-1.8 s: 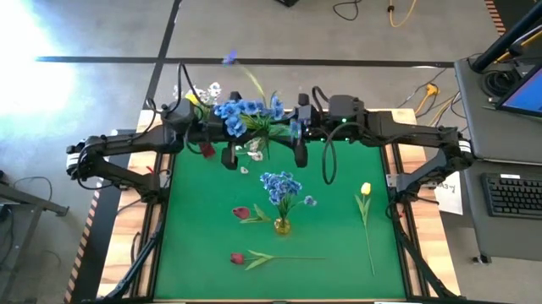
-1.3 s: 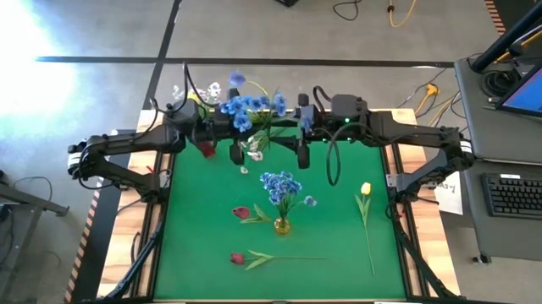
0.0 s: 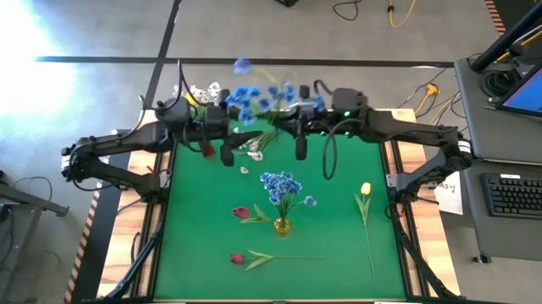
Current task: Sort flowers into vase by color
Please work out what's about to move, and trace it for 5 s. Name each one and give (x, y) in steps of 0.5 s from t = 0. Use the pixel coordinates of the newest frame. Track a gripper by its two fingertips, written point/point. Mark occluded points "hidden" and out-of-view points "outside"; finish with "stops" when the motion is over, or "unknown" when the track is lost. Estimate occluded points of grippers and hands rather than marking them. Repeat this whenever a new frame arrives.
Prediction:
blue flower bunch: (269, 103) (317, 102) (351, 128) (352, 174) (346, 208) (327, 222) (306, 221) (298, 223) (294, 222) (293, 218) (294, 214)
robot's left gripper: (260, 117)/(261, 131) (234, 124)/(235, 139) (229, 136)/(230, 151) (227, 132)/(230, 146) stops
robot's right gripper: (270, 121)/(270, 120) (307, 116)/(307, 116) (329, 147)/(329, 147) (331, 189)/(330, 189) (325, 219)/(324, 219) (301, 221)/(301, 220) (289, 219)/(288, 219) (286, 221)/(286, 220) (285, 221)/(285, 221) (285, 221)/(285, 220) (285, 222)/(284, 214)

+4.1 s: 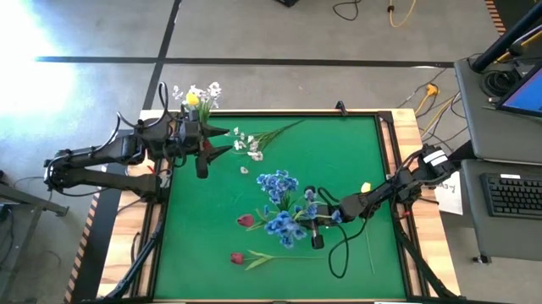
blue flower bunch: (293, 221) (294, 217) (294, 213) (295, 210) (296, 210) (298, 210) (306, 216) (310, 219) stops
robot's right gripper: (285, 221)/(285, 221) (285, 221)/(285, 220) (285, 224)/(284, 213) (287, 225)/(286, 209) (293, 223)/(292, 208) (301, 224)/(299, 210) (310, 228)/(307, 215) (319, 227)/(315, 215) (333, 224)/(334, 217) (345, 219)/(354, 216) (361, 213)/(373, 211)

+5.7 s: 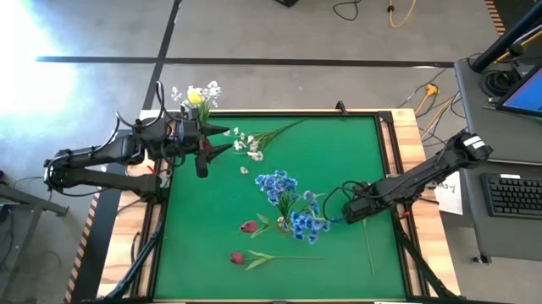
yellow tulip: (366, 218) (363, 216) (364, 216) (364, 215) (365, 211) (358, 186) (352, 125) (321, 117) (288, 113) (264, 110) (257, 109)
robot's left gripper: (229, 131)/(232, 145) (229, 131)/(232, 145) (229, 131)/(232, 145) (229, 131)/(232, 145) (229, 130)/(232, 144) (229, 130)/(232, 144) (229, 128)/(232, 142) (250, 132)/(251, 146) (261, 120)/(264, 136) (266, 111)/(270, 125) (268, 117)/(269, 118)
robot's right gripper: (360, 215)/(368, 212) (362, 212)/(371, 209) (362, 209)/(372, 205) (359, 211)/(368, 209) (363, 206)/(363, 205) (356, 183)/(356, 183) (348, 125)/(348, 124) (306, 103)/(306, 102) (272, 107)/(272, 106) (263, 111)/(263, 111) (263, 112)/(263, 111)

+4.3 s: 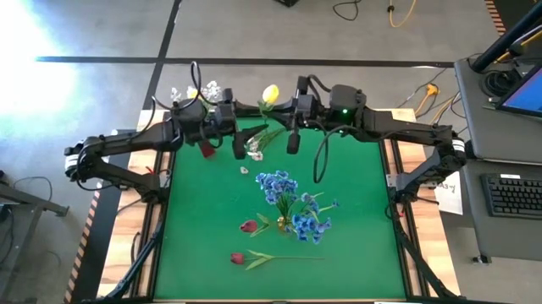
yellow tulip: (267, 111) (259, 109) (252, 108) (240, 106) (212, 102) (185, 99) (188, 98) (188, 98) (186, 98) (187, 103) (188, 107)
robot's left gripper: (263, 111)/(267, 126) (268, 116)/(269, 119) (267, 118)/(267, 118) (241, 114)/(241, 114) (210, 110)/(210, 110) (189, 108)/(189, 108) (191, 105)/(191, 105) (189, 106)/(189, 106) (189, 107)/(189, 107) (187, 111)/(191, 112) (182, 113)/(192, 116)
robot's right gripper: (264, 111)/(264, 111) (263, 112)/(263, 112) (263, 119)/(265, 109) (283, 113)/(288, 100) (286, 124)/(291, 112) (286, 126)/(291, 114) stops

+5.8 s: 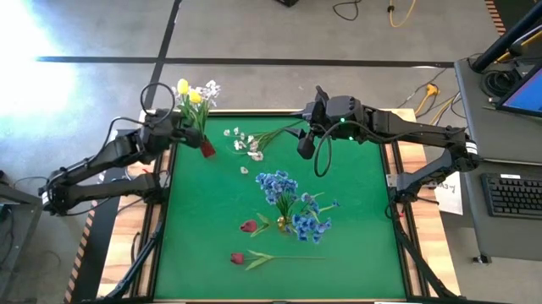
yellow tulip: (188, 107) (188, 107) (189, 108) (190, 109) (191, 113) (192, 116) (194, 117) (197, 116) stops
robot's left gripper: (182, 116)/(193, 120) (185, 114)/(195, 117) (189, 114)/(189, 114) (191, 116)/(191, 116) (192, 120)/(192, 120) (195, 123)/(195, 123) (194, 125)/(195, 125) (194, 128)/(200, 131) (192, 128)/(198, 131) (196, 133)/(201, 136) (197, 134)/(202, 138)
robot's right gripper: (285, 129)/(290, 117) (286, 129)/(290, 117) (286, 129)/(290, 118) (286, 130)/(291, 118) (286, 130)/(291, 118) (286, 130)/(291, 118) (286, 130)/(291, 118) (285, 129)/(290, 117) (290, 115)/(294, 104) (287, 125)/(289, 115) (281, 142)/(282, 133)

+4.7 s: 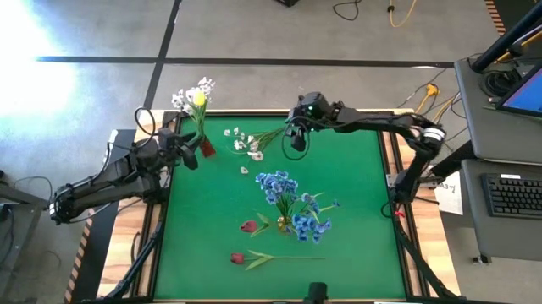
white flower sprig: (258, 143) (258, 143) (258, 143) (258, 143) (258, 143) (260, 141) (260, 141) (260, 141) (260, 141) (258, 138) (264, 125)
robot's right gripper: (282, 133)/(284, 123) (279, 143)/(279, 134) (281, 140)/(282, 131) (281, 135)/(283, 126) (280, 136)/(280, 133) (285, 139)/(285, 139) (294, 148)/(294, 148) (281, 140)/(282, 137) (279, 145)/(280, 136) (278, 142)/(278, 141) (285, 129)/(285, 128)

